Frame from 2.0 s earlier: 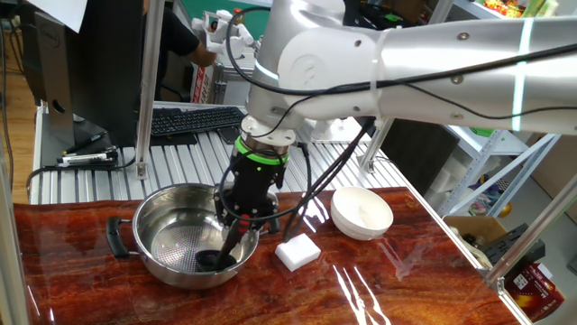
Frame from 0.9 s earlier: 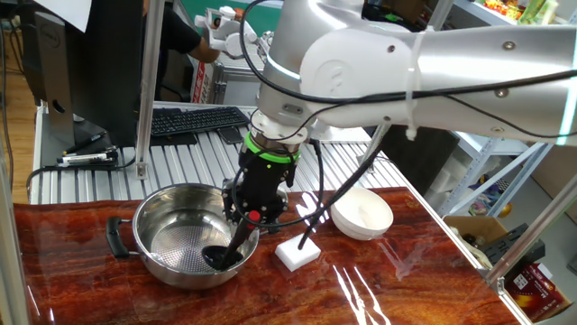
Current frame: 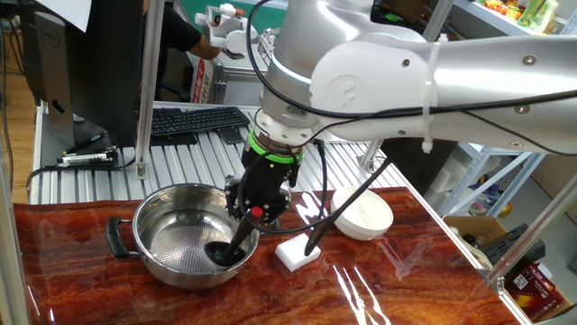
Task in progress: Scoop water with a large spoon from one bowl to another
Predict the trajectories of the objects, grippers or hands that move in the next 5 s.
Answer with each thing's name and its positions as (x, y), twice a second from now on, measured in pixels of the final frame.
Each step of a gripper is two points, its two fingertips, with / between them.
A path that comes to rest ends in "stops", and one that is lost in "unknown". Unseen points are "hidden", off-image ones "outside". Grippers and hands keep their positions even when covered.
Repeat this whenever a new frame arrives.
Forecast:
black ladle with red handle tip: (234, 240) (231, 230) (231, 225) (232, 222) (234, 218) (236, 214) (240, 211) (246, 205) (251, 199) (254, 195) (259, 188)
gripper: (235, 231)/(245, 233) (232, 218)/(242, 220) (232, 213)/(242, 215) (233, 212)/(243, 214) (236, 206)/(246, 209) (239, 202)/(248, 205) (244, 199)/(254, 202) (249, 195)/(259, 197) (255, 188)/(265, 190) (260, 182)/(270, 185) (266, 176)/(276, 178)

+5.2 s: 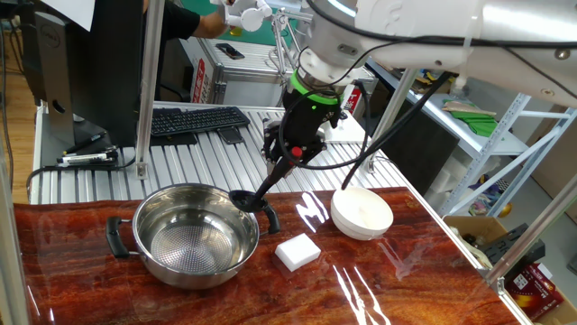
black ladle with red handle tip: (261, 185) (266, 181) (270, 178) (277, 176) (283, 175) (288, 175) (289, 175) (289, 175) (291, 175) (296, 176) (301, 177)
gripper: (269, 173)/(279, 175) (274, 168)/(283, 170) (281, 167)/(290, 168) (288, 164)/(297, 165) (296, 163)/(305, 164) (301, 164)/(309, 164) (302, 164)/(310, 165) (302, 164)/(310, 165) (304, 164)/(312, 164) (308, 165)/(316, 165) (313, 167)/(321, 167)

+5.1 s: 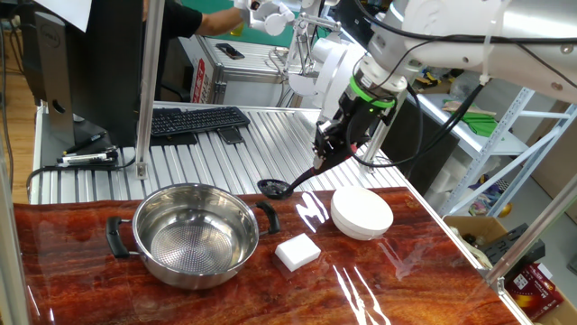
black ladle with red handle tip: (302, 177) (308, 179) (311, 181) (316, 182) (321, 184) stops
gripper: (315, 167)/(322, 167) (320, 170)/(328, 170) (325, 172)/(332, 172) (331, 175)/(338, 176) (335, 178)/(342, 178) stops

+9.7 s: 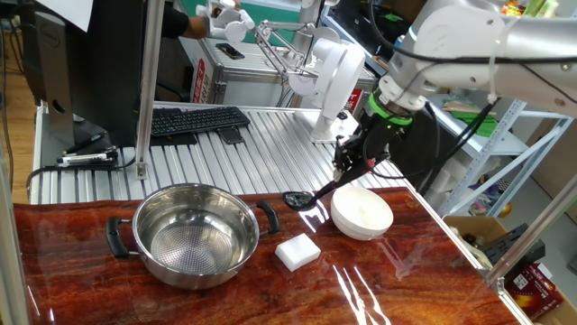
black ladle with red handle tip: (322, 189) (327, 184) (333, 182) (341, 180) (349, 178) (357, 177) (367, 177) (376, 179) (381, 182) (384, 183) (385, 184)
gripper: (335, 179)/(343, 180) (341, 177)/(349, 178) (348, 173)/(355, 174) (355, 171)/(362, 171) (363, 169)/(370, 170) (373, 168)/(379, 169) (381, 169)/(387, 169) (392, 172)/(398, 173) (397, 175)/(403, 176) (400, 176)/(405, 177) (401, 178)/(407, 179)

